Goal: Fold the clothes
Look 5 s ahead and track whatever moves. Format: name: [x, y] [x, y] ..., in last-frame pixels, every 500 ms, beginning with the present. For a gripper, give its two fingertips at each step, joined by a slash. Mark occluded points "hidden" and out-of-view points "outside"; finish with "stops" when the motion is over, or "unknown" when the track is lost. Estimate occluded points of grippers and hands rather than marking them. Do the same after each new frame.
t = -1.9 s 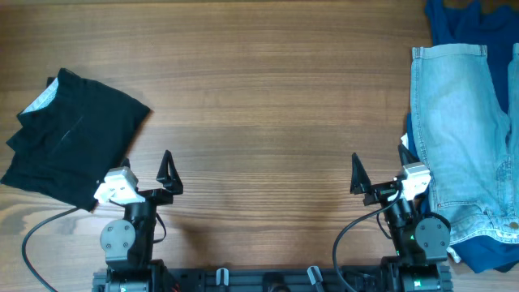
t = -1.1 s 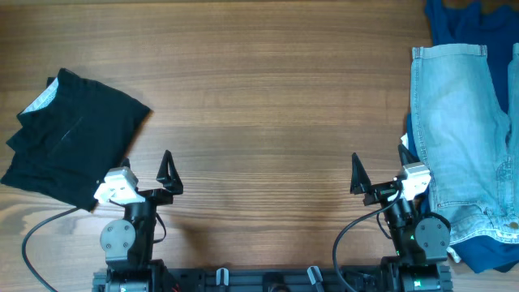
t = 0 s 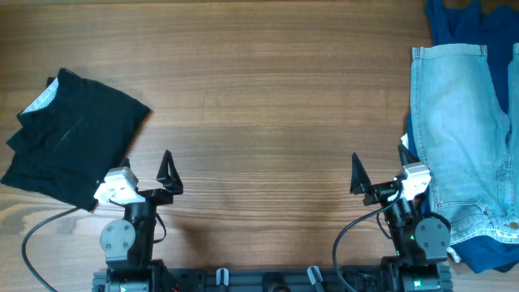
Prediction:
light blue denim shorts: [474, 146] [474, 146] [474, 146] [474, 146] [474, 146] [474, 146] [474, 146] [456, 138] [365, 122] [348, 119] [345, 118]
robot's left gripper: [128, 158]/[167, 152] [128, 158]/[167, 152] [131, 160]/[169, 153] [128, 149]/[167, 136] [131, 150]/[169, 138] [131, 150]/[169, 138] [131, 150]/[169, 138] [131, 150]/[169, 138] [131, 150]/[169, 138] [158, 149]/[188, 134] [227, 134]/[253, 125]
robot's right gripper: [355, 155]/[398, 146] [355, 155]/[398, 146] [353, 153]/[393, 147] [360, 124]/[402, 126] [424, 164]/[450, 182] [423, 172]/[444, 185] [435, 177]/[436, 177] [402, 128]/[402, 128] [276, 90]/[285, 87] [328, 117]/[367, 128] [363, 129]/[401, 146]

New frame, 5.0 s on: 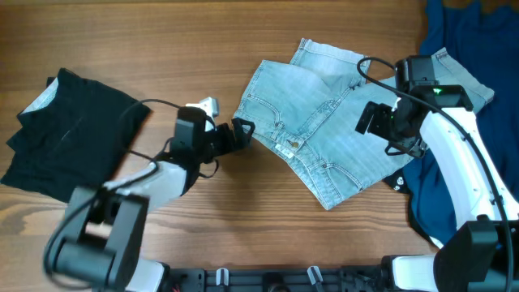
light blue denim shorts: [345, 118] [345, 118] [310, 112] [269, 104] [237, 99] [237, 100] [259, 112] [269, 121] [273, 130] stops
robot's left gripper: [227, 134]/[253, 125] [238, 117]/[242, 116] [157, 68]/[161, 64] [177, 143]/[200, 119] [185, 173]/[214, 152] [184, 175]/[214, 155] [184, 175]/[214, 155] [185, 169]/[214, 149] stops
robot's right gripper: [363, 129]/[401, 146] [362, 131]/[400, 148] [362, 131]/[400, 148] [319, 83]/[352, 84] [252, 60]/[282, 51] [254, 62]/[274, 57] [335, 48]/[336, 48] [360, 73]/[386, 80] [361, 64]/[380, 71] [374, 111]/[375, 112] [351, 78]/[363, 85]

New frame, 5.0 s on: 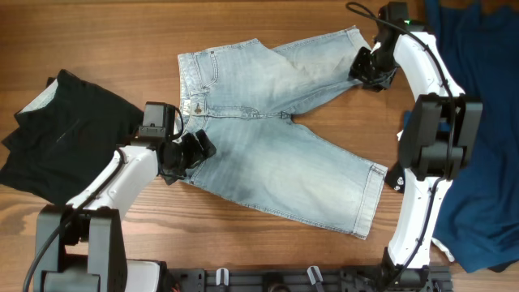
light blue denim shorts: [274, 131] [281, 136] [281, 136] [281, 136] [281, 136] [283, 132] [284, 128] stops
robot's left gripper: [185, 169]/[214, 149] [185, 168]/[214, 149] [171, 164]/[203, 146] [166, 178]/[199, 159] [166, 178]/[199, 159] [172, 178]/[204, 159] [172, 177]/[204, 159] [182, 171]/[194, 163] [193, 188]/[196, 186] [193, 192]/[194, 191] [186, 184]/[203, 173]
robot's right gripper: [351, 78]/[363, 85] [372, 112]/[379, 115] [388, 88]/[402, 95] [370, 147]/[383, 154] [347, 181]/[356, 187] [352, 134]/[360, 140] [373, 143]/[389, 153] [367, 172]/[378, 184] [358, 210]/[365, 223] [364, 203]/[371, 219] [363, 202]/[370, 216]

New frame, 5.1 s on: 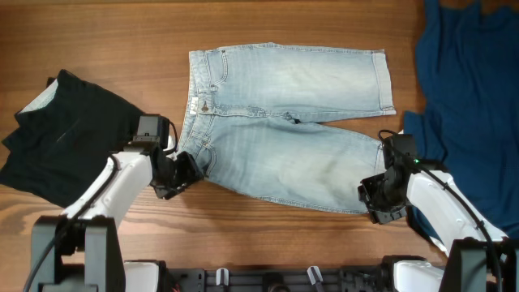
light blue denim shorts: [284, 127] [284, 127] [282, 130] [277, 125] [272, 112] [268, 107] [266, 106] [266, 105] [267, 111] [274, 140] [274, 140]
robot's left gripper: [185, 188]/[202, 177] [176, 173]/[195, 162] [184, 168]/[184, 168] [178, 182]/[179, 182] [170, 145]/[170, 145] [170, 111]/[170, 110] [159, 113]/[170, 100] [162, 111]/[172, 100] [181, 133]/[195, 121] [175, 158]/[195, 144] [171, 118]/[194, 105]
robot's right gripper: [363, 201]/[370, 216] [363, 201]/[369, 214] [364, 203]/[364, 204] [373, 199]/[374, 199] [389, 110]/[390, 111] [370, 75]/[371, 75] [342, 60]/[362, 68] [364, 77]/[383, 86] [357, 97]/[372, 103] [380, 149]/[382, 150] [381, 138]/[390, 141]

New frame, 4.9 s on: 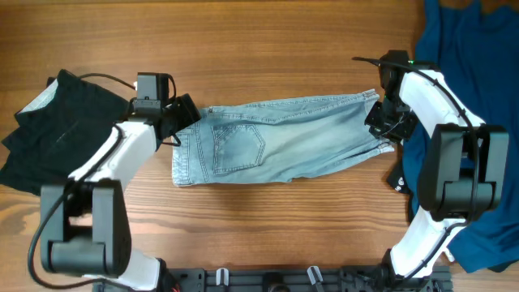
light blue denim shorts: [275, 140] [270, 143] [272, 152] [272, 152] [272, 152] [279, 149] [277, 144] [277, 144] [268, 145] [237, 132] [229, 132]
robot's left gripper: [169, 122]/[194, 108] [177, 134]/[177, 134] [173, 172]/[178, 168] [165, 199]/[190, 177] [170, 195]/[196, 171] [183, 194]/[198, 178] [176, 188]/[197, 167] [183, 186]/[203, 170] [175, 165]/[176, 164] [158, 126]/[159, 125] [156, 126]/[157, 125]
robot's right gripper: [381, 138]/[391, 142] [374, 118]/[382, 121] [367, 102]/[378, 106] [356, 94]/[367, 97] [355, 98]/[369, 101] [357, 101]/[371, 104] [357, 103]/[371, 105] [357, 103]/[371, 106] [352, 114]/[353, 114] [266, 129]/[266, 129] [213, 152]/[213, 152]

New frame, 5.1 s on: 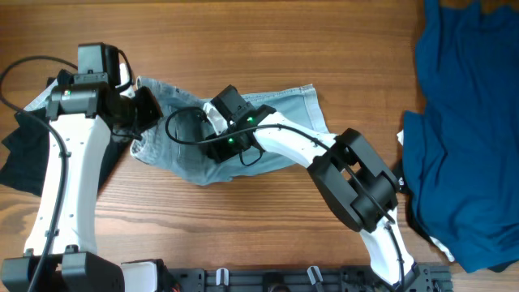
light blue denim shorts: [227, 132] [224, 122] [245, 118] [263, 123] [269, 126] [277, 127] [287, 123] [294, 121] [291, 125] [287, 129] [283, 134]
robot's left gripper: [154, 118]/[155, 117] [155, 105]/[156, 104] [201, 91]/[202, 90] [264, 96]/[265, 96] [260, 102]/[278, 92] [229, 106]/[250, 94] [220, 107]/[240, 95] [223, 90]/[246, 80] [233, 112]/[253, 108] [227, 160]/[236, 158] [236, 107]/[268, 108]
robot's right gripper: [209, 155]/[211, 154] [304, 119]/[307, 119] [313, 128]/[315, 128] [313, 128]/[315, 128] [318, 133]/[318, 133] [315, 123]/[328, 121] [319, 157]/[320, 157] [352, 111]/[363, 112] [324, 137]/[338, 139] [338, 120]/[356, 122] [328, 128]/[349, 130]

